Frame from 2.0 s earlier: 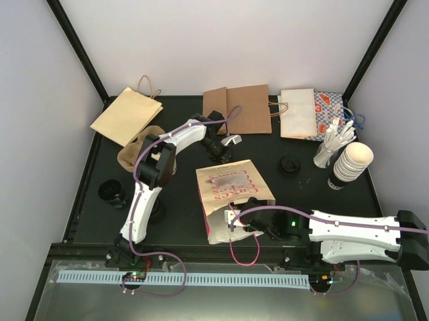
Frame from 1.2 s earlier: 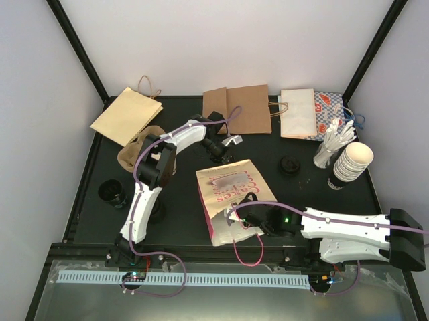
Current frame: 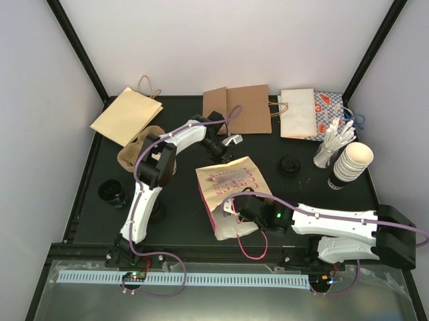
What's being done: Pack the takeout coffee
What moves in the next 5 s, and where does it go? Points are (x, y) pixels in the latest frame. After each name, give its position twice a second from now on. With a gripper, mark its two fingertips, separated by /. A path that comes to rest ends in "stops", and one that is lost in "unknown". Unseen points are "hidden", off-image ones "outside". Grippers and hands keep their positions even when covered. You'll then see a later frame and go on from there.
robot's left gripper: (238, 168)/(238, 168) (239, 169)/(239, 169) (239, 172)/(239, 172) (238, 175)/(238, 175) stops

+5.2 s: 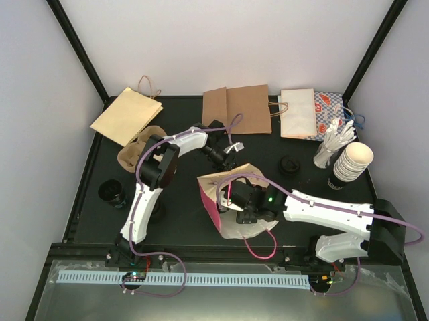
cream and pink paper bag: (237, 201) (239, 203) (239, 199) (238, 185) (237, 180) (238, 179) (241, 182) (245, 186) (250, 188) (254, 191) (259, 192)
coffee cup with black lid: (225, 202) (221, 202) (222, 201) (222, 192) (222, 187) (222, 186) (228, 186) (235, 187) (239, 190) (243, 194) (247, 194)
coffee cup with black lid: hidden hidden hidden hidden hidden hidden hidden (255, 196) (260, 200) (264, 204) (268, 206)
robot's left gripper: (239, 176)/(242, 176) (235, 170)/(243, 169) (217, 150)/(232, 151) (183, 130)/(204, 135) (185, 138)/(199, 149) (204, 148)/(211, 155) (206, 145)/(214, 151) (205, 146)/(214, 151) (206, 144)/(214, 149) (213, 152)/(223, 157) (221, 155)/(233, 162)
robot's right gripper: (241, 211)/(243, 184) (243, 215)/(244, 187) (240, 215)/(243, 188) (234, 203)/(241, 177) (229, 194)/(238, 170) (228, 193)/(238, 169) (226, 187)/(237, 162) (224, 179)/(238, 153) (220, 173)/(236, 147) (223, 172)/(240, 147) (232, 165)/(251, 140)

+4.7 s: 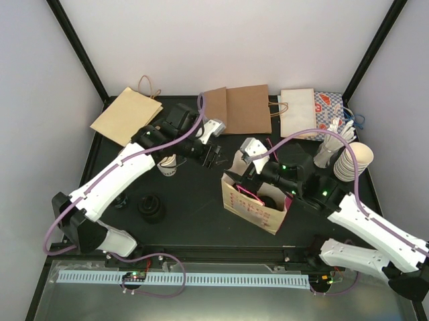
cream and pink paper bag: (257, 193) (261, 192) (276, 179) (276, 181) (277, 181) (277, 181) (271, 178) (240, 162) (237, 158) stops
coffee cup with black lid: (245, 195) (248, 193) hidden hidden (263, 180) (263, 180) (257, 177) (231, 162) (227, 158) stops
coffee cup with black lid: (266, 205) (269, 207) hidden hidden hidden (283, 194) (276, 191) (249, 175) (246, 170) stops
robot's left gripper: (219, 155)/(229, 161) (220, 152)/(236, 162) (203, 143)/(223, 152) (198, 144)/(213, 145) (225, 145)/(240, 154) (249, 151)/(265, 160) (247, 152)/(247, 152) (211, 131)/(211, 131) (196, 127)/(203, 128) (187, 123)/(206, 128) (157, 135)/(181, 139)
robot's right gripper: (226, 171)/(243, 145) (238, 165)/(259, 140) (247, 163)/(270, 139) (248, 164)/(272, 139) (264, 159)/(291, 137) (293, 159)/(324, 141) (297, 158)/(329, 143) (277, 157)/(308, 146) (289, 139)/(320, 139) (285, 144)/(315, 145) (323, 134)/(339, 139)

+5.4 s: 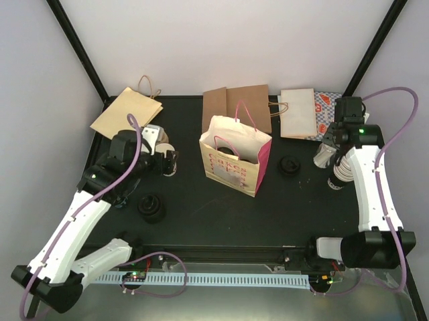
white wrapped straw: (332, 142) (332, 142) (332, 142) (332, 142) (332, 142) (332, 138) (305, 149) (286, 169) stops
pair of white wrapped straws: (336, 142) (336, 142) (336, 142) (336, 142) (336, 142) (336, 139) (337, 137) (336, 133) (328, 121) (306, 123) (284, 124)
robot's right gripper: (336, 137)/(347, 143) (337, 137)/(344, 141) (335, 137)/(343, 141) (337, 133)/(346, 138) (340, 135)/(342, 136) (349, 128)/(349, 128) (361, 118)/(361, 118) (360, 120)/(360, 120) (370, 103)/(370, 103) (326, 93)/(326, 93) (308, 93)/(308, 93)

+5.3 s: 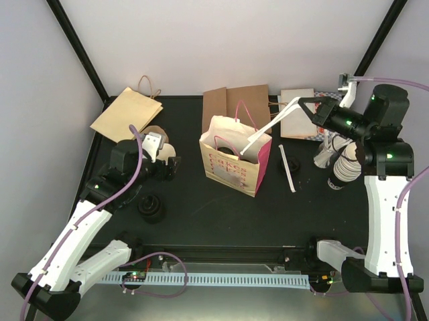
pair of white wrapped straws: (270, 125) (261, 129) (255, 135) (249, 142) (244, 149) stops
robot's right gripper: (300, 101)/(300, 101) (289, 104)/(289, 104) (267, 111)/(267, 111) (247, 112)/(253, 110) (268, 122)/(287, 119) (288, 159)/(302, 160) (281, 152)/(295, 152) (280, 146)/(294, 146) (278, 147)/(289, 145) (280, 146)/(284, 145) (282, 145)/(283, 145)

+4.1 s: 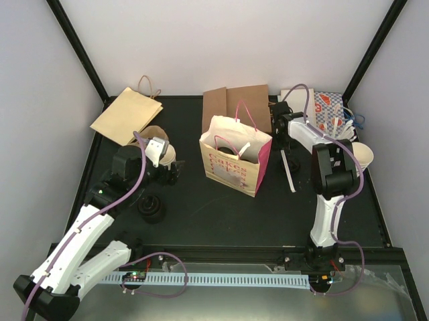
white wrapped straw: (287, 169) (285, 168) (289, 164) (300, 155) (319, 144) hidden hidden hidden hidden hidden hidden
robot's right gripper: (277, 147)/(288, 146) (280, 145)/(284, 145) (283, 145)/(284, 144) (300, 120)/(302, 120) (340, 100)/(343, 100) (367, 85)/(369, 86) (359, 95)/(360, 96) (352, 107)/(354, 108) (344, 119)/(346, 121) (341, 102)/(365, 117) (341, 99)/(368, 113)

